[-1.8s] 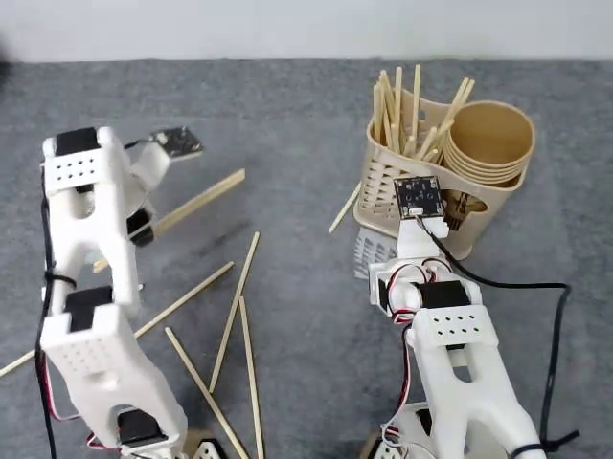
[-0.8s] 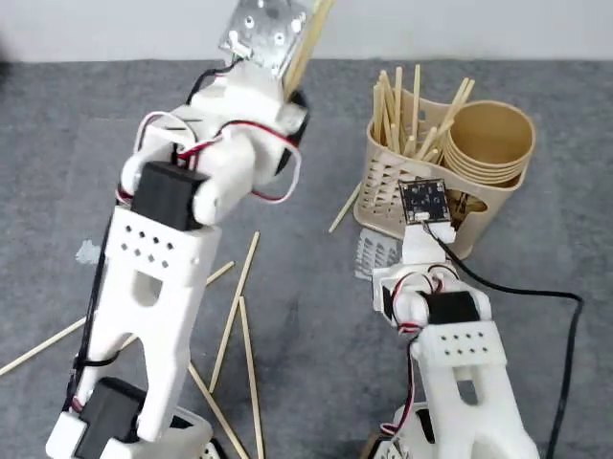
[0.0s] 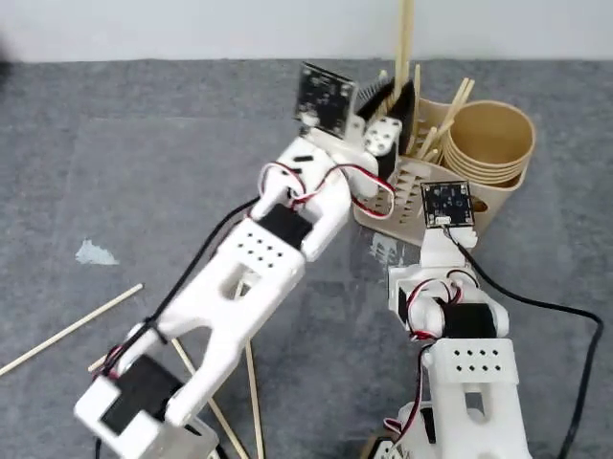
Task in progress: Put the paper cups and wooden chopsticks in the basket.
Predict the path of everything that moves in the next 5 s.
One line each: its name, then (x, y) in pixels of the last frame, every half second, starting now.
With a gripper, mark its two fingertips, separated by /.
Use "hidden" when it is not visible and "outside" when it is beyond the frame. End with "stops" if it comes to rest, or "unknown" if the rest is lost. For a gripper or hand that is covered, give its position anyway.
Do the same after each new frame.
wooden chopstick: (399, 81) (389, 140) stops
wooden chopstick: (405, 81) (396, 140) (396, 138) (397, 138) (397, 138) (397, 138) (397, 138) (397, 138) (397, 138) (397, 138) hidden
wooden chopstick: (68, 331) (68, 331) (68, 331) (68, 331) (68, 331) (68, 331) (68, 331) (95, 325) (132, 300) (230, 177) (333, 103)
left gripper: (396, 79)/(411, 81) (385, 115)/(425, 125) (226, 135)/(270, 137) (137, 215)/(174, 228) (96, 284)/(123, 307) (86, 301)/(108, 325) (94, 304)/(115, 331) (121, 302)/(129, 312) (161, 278)/(168, 288) (242, 143)/(255, 146) (334, 57)/(349, 58)

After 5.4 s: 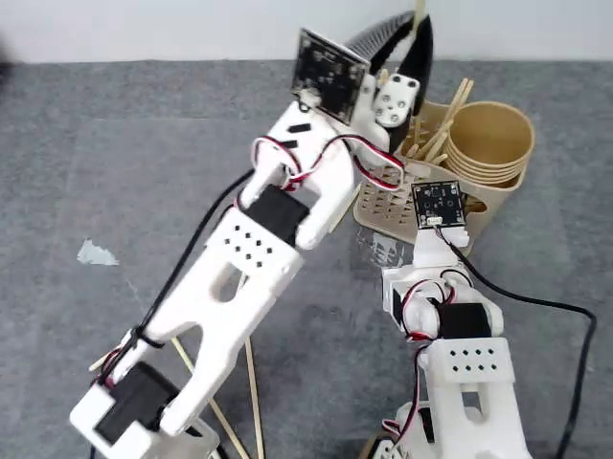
wooden chopstick: (418, 72) (385, 151) (381, 155) (381, 155) (381, 155) (381, 151) stops
wooden chopstick: (368, 174) (368, 174) (368, 174) hidden hidden hidden hidden hidden hidden hidden (310, 268)
left gripper: (414, 13)/(428, 15) (382, 62)/(423, 76) (167, 69)/(216, 71) (76, 167)/(120, 157) (74, 219)/(110, 205) (79, 234)/(115, 217) (83, 238)/(117, 222) (79, 240)/(113, 224) (74, 242)/(107, 225) stops
right gripper: (402, 297)/(438, 296) (402, 297)/(438, 296) (375, 304)/(410, 296) (331, 282)/(364, 268) (312, 232)/(345, 224) (321, 220)/(354, 214) (327, 214)/(355, 208) (314, 242)/(334, 237) (298, 277)/(308, 273) (312, 327)/(324, 322) (302, 304)/(333, 292)

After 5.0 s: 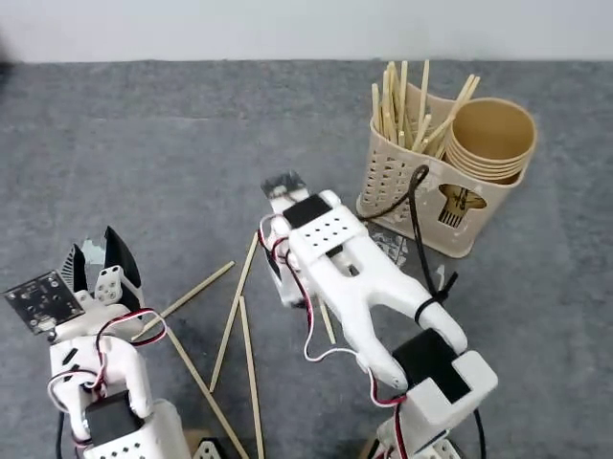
wooden chopstick: (310, 268) (319, 266) (311, 269) (303, 273) (354, 193) (418, 93) (434, 56) (421, 93) (410, 129) stops
right gripper: (302, 304)/(333, 292) (298, 256)/(330, 245) (290, 249)/(313, 241) (283, 242)/(296, 237) (345, 153)/(356, 150) (424, 44)/(436, 43) (438, 10)/(451, 10) (398, 84)/(422, 82) (347, 174)/(391, 167) (314, 277)/(349, 267) (259, 307)/(290, 292)

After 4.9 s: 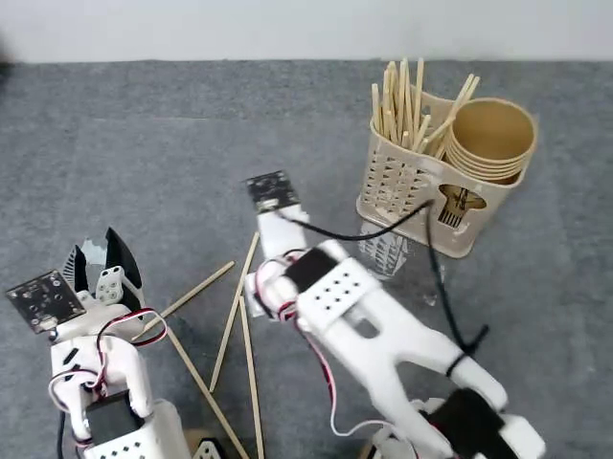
wooden chopstick: (234, 312) (234, 312) (234, 312) (242, 312) (251, 312) (271, 309) (283, 308) (280, 308) (303, 248) (344, 147) hidden
wooden chopstick: (253, 382) (253, 382) (253, 382) (265, 382) (278, 382) (299, 382) (309, 382) (313, 383) (323, 385) (336, 387) (341, 387)
right gripper: (266, 304)/(297, 289) (232, 318)/(262, 304) (224, 320)/(255, 305) (236, 318)/(260, 306) (248, 315)/(264, 307) (268, 293)/(292, 282) (269, 292)/(299, 277) (265, 299)/(288, 288) (292, 236)/(310, 229) (336, 132)/(351, 129) (362, 90)/(382, 89)

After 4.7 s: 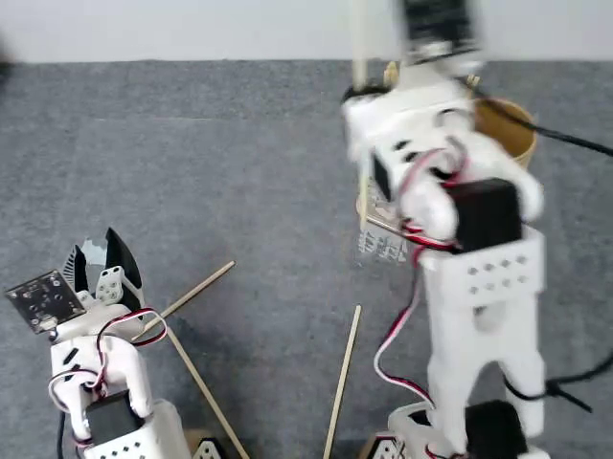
wooden chopstick: (361, 107) hidden hidden hidden hidden hidden (412, 164) stops
wooden chopstick: (341, 387) (341, 387) (341, 387) (341, 387) (341, 387) (341, 387) (341, 386) (340, 377) (336, 341) (361, 183) (436, 40)
right gripper: (353, 90)/(367, 89) (368, 90)/(392, 88) (384, 89)/(418, 88) (392, 106)/(434, 103) (375, 190)/(413, 185) (357, 273)/(392, 266) (341, 336)/(371, 327) (334, 316)/(353, 310) (325, 273)/(336, 270) (363, 129)/(375, 127) (454, 2)/(471, 2)

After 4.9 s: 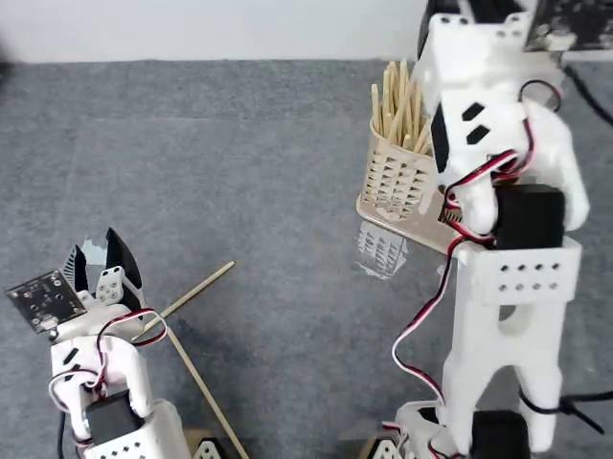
wooden chopstick: (436, 40) hidden hidden hidden (422, 114) stops
left gripper: (76, 244)/(109, 227) (76, 244)/(109, 227) (76, 244)/(109, 227) (76, 244)/(110, 227) (78, 246)/(111, 229) (91, 255)/(129, 247) (104, 265)/(147, 265) (120, 272)/(164, 281) (146, 269)/(182, 286) (174, 270)/(200, 294) (191, 277)/(208, 299)
right gripper: (456, 0)/(469, 0) (448, 11)/(477, 10) (440, 21)/(486, 19) (471, 83)/(489, 87) (565, 177)/(599, 186) (504, 215)/(535, 221) (442, 254)/(472, 255) (393, 285)/(421, 282) stops

